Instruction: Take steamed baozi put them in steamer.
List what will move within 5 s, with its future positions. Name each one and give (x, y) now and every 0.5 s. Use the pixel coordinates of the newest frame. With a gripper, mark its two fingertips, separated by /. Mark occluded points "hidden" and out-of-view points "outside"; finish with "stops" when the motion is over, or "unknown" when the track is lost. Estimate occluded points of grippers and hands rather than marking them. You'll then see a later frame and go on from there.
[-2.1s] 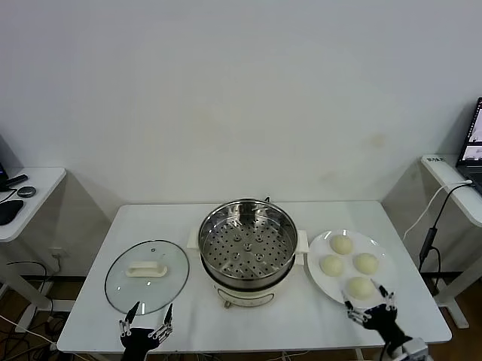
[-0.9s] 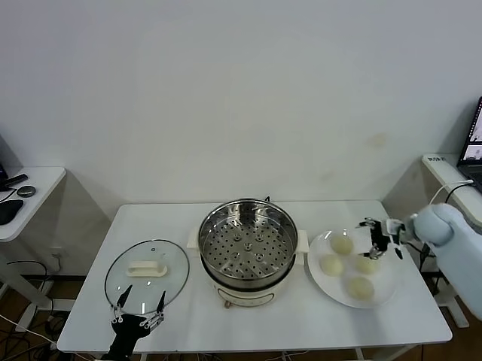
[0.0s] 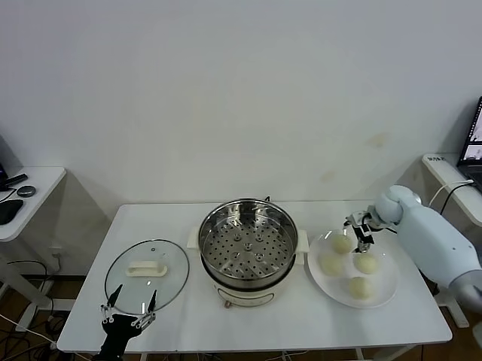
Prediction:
white baozi: (342, 244) (342, 244) (341, 244) (339, 216) (304, 188) (261, 205) (244, 220) (243, 224) stops
robot's left gripper: (121, 285)/(155, 291) (120, 283)/(153, 289) (120, 283)/(153, 289) (121, 279)/(155, 285) (120, 278)/(154, 283) (113, 280)/(148, 285) (112, 281)/(147, 285) (111, 280)/(146, 284) (106, 276)/(141, 279) (106, 268)/(141, 273) (102, 265)/(138, 270)
robot's right gripper: (342, 231)/(350, 253) (341, 235)/(349, 255) (341, 235)/(347, 249) (336, 198)/(342, 214) (290, 174)/(299, 190) (245, 205)/(261, 217) (235, 218)/(253, 224) (232, 219)/(256, 225) (250, 189)/(273, 207) (314, 200)/(328, 227) (340, 233)/(351, 261)

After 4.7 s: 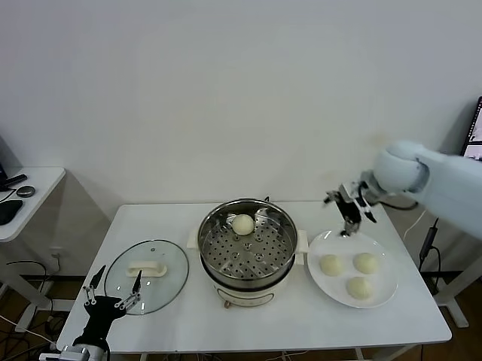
white baozi: (331, 265) (331, 265) (331, 265) (331, 265) (333, 260) (335, 232) (284, 205) (245, 224) (224, 238) (221, 243) (221, 243)
robot's left gripper: (104, 266)/(139, 271) (101, 264)/(137, 270) (95, 265)/(131, 270) (89, 264)/(127, 269) (90, 264)/(127, 269) (98, 258)/(134, 264) (98, 257)/(134, 262) (93, 256)/(130, 261) stops
robot's right gripper: (330, 216)/(341, 243) (343, 242)/(354, 269) (333, 248)/(343, 273) (326, 252)/(335, 276) (329, 257)/(334, 270) (328, 217)/(332, 231) (272, 201)/(275, 217) (235, 221)/(237, 237) (220, 233)/(221, 249) (222, 226)/(226, 253) (277, 214)/(287, 241)

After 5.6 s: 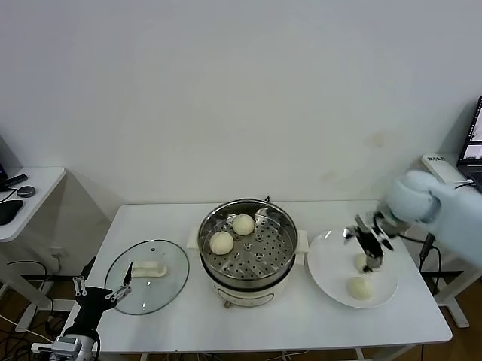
white baozi: (360, 287) (360, 287) (360, 287) (359, 284) (341, 265) (298, 219) (262, 237) (250, 258) (252, 263) stops
robot's left gripper: (95, 257)/(131, 263) (95, 258)/(131, 264) (93, 258)/(129, 264) (92, 258)/(128, 264) (96, 254)/(132, 260) (92, 250)/(129, 256) (86, 252)/(124, 257) (82, 253)/(120, 258) (80, 254)/(118, 259) (79, 250)/(117, 255) (88, 246)/(124, 253)
robot's right gripper: (349, 249)/(363, 277) (362, 269)/(376, 297) (360, 272)/(372, 299) (356, 277)/(364, 296) (350, 253)/(357, 269) (293, 201)/(303, 217) (242, 236)/(258, 247) (243, 257)/(261, 262) (237, 258)/(265, 264) (257, 218)/(284, 235) (337, 219)/(351, 245)

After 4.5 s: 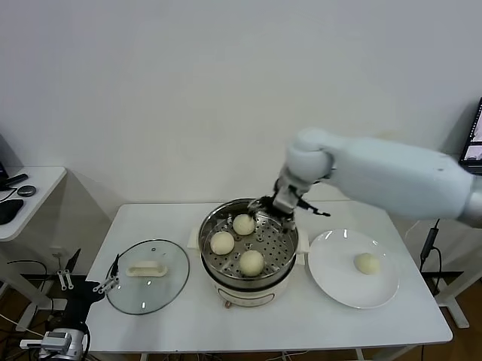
white baozi: (366, 263) (366, 263) (366, 263) (366, 263) (366, 263) (366, 259) (357, 237) (303, 223) (274, 225) (275, 238) (275, 238)
robot's left gripper: (79, 250)/(117, 255) (88, 246)/(124, 253) (87, 248)/(124, 254) (79, 248)/(117, 254) (75, 248)/(114, 254) (74, 247)/(113, 253) (79, 244)/(118, 250) (84, 244)/(121, 250) (79, 244)/(118, 250) stops
robot's right gripper: (257, 218)/(284, 235) (337, 219)/(351, 245) (376, 239)/(387, 266) (372, 247)/(382, 272) (362, 252)/(371, 274) (365, 259)/(370, 271) (359, 225)/(363, 236) (293, 198)/(297, 211) (273, 220)/(276, 233) (274, 233)/(276, 246) (272, 225)/(274, 249)

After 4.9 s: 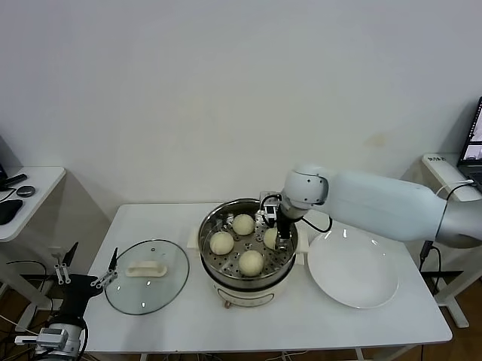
glass lid with cream handle: (147, 277) (147, 277) (147, 277) (147, 277) (147, 277) (147, 277) (147, 277) (147, 277) (144, 277) (135, 269) (134, 255)
robot's left gripper: (76, 243)/(115, 249) (77, 242)/(116, 248) (81, 243)/(119, 248) (92, 247)/(129, 252) (95, 249)/(123, 262) (130, 263)/(138, 281) (139, 257)/(143, 275) (142, 248)/(145, 265) (142, 252)/(143, 259) (136, 249)/(136, 251) (120, 229)/(121, 231)
robot's right gripper: (273, 229)/(275, 249) (270, 211)/(271, 239) (282, 180)/(270, 208) (320, 180)/(293, 202) (398, 240)/(361, 245) (446, 272)/(404, 269) (455, 283)/(412, 278) (453, 286)/(410, 282) (440, 288)/(398, 285) (423, 286)/(384, 285) (400, 289)/(363, 291)

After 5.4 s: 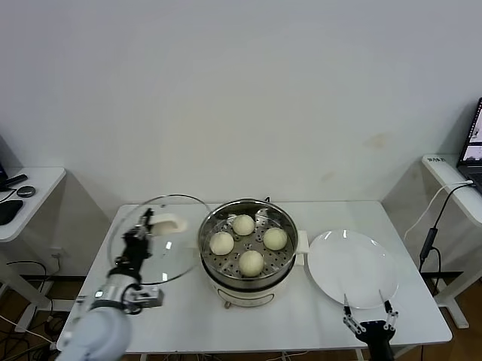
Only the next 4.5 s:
glass lid with cream handle: (160, 240) (218, 242) (238, 236) (245, 238) stops
robot's left gripper: (141, 209)/(142, 211) (208, 212)/(209, 215) (231, 206)/(232, 209) (239, 209)/(240, 211) (244, 211)/(244, 213) (243, 211)/(243, 216) (234, 213)/(241, 232) (186, 240)/(218, 257) (142, 290)/(176, 294) (127, 312)/(160, 312)
robot's right gripper: (385, 290)/(351, 293) (369, 292)/(337, 297) (365, 296)/(333, 301) (365, 298)/(333, 303) (363, 299)/(331, 304) (362, 300)/(330, 306) (364, 301)/(332, 307) (367, 300)/(335, 305) (363, 303)/(332, 308) (357, 306)/(326, 311)

